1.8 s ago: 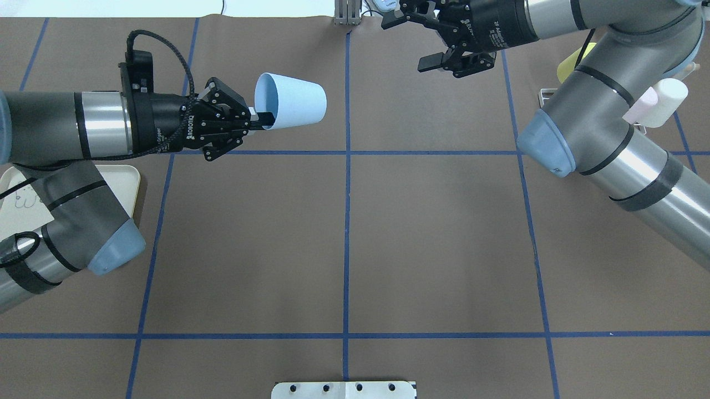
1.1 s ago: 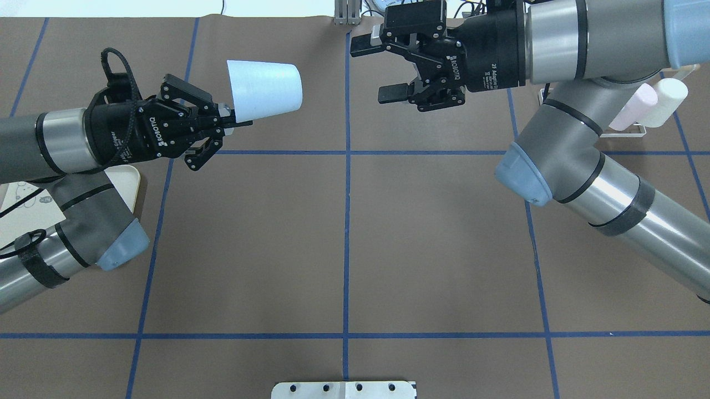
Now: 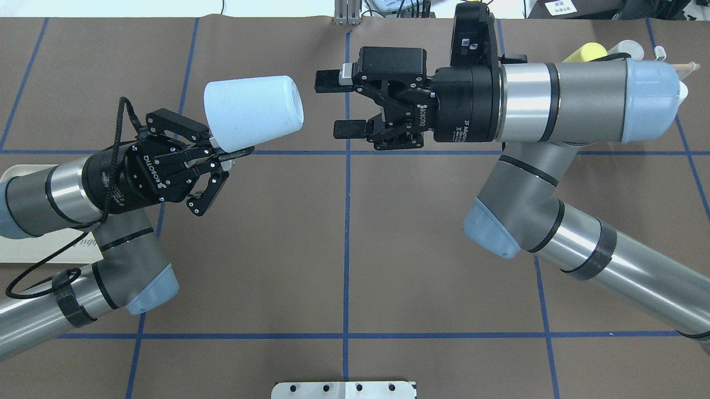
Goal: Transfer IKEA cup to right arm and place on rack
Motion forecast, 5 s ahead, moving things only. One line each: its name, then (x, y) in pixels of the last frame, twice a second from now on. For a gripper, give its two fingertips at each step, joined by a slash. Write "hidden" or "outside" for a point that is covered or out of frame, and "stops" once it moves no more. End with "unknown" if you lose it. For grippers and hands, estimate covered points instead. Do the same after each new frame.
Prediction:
light blue cup: (253, 112) (264, 122) (272, 123) (283, 124) (290, 122) (293, 117) (320, 88) (429, 36) (538, 6) (616, 3) (654, 6)
robot's left gripper: (252, 145)/(251, 143) (263, 157)/(262, 155) (271, 155)/(270, 153) (281, 156)/(280, 154) (288, 154)/(287, 152) (291, 170)/(276, 134) (262, 179)/(230, 119) (241, 148)/(220, 103) (207, 116)/(212, 86) (127, 70)/(146, 49) (87, 60)/(109, 42)
robot's right gripper: (316, 84)/(333, 127) (308, 86)/(324, 131) (305, 92)/(321, 137) (302, 97)/(319, 140) (298, 105)/(312, 139) (298, 107)/(311, 138) (330, 71)/(340, 104) (437, 23)/(451, 44) outside/(561, 3) outside outside

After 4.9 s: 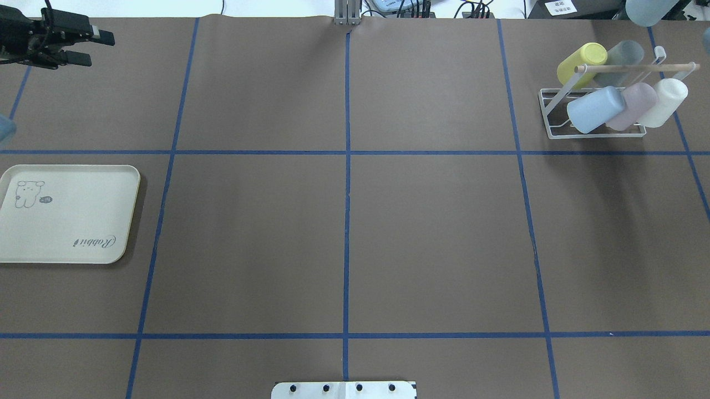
light blue cup: (652, 3) (662, 16) (672, 29) (673, 37) (671, 43) (663, 52) (650, 62) stops
robot's left gripper: (93, 59)/(114, 41) (79, 64)/(101, 46) (78, 65)/(100, 47) (78, 63)/(100, 46) (76, 65)/(98, 47) (76, 66)/(97, 48) (75, 64)/(96, 46) (40, 59)/(64, 46) outside outside outside
robot's right gripper: outside (661, 12)/(690, 14) (667, 21)/(696, 23) (667, 27)/(696, 30) (664, 34)/(693, 37) (656, 45)/(685, 47) (650, 43)/(689, 46) (672, 21)/outside outside outside outside

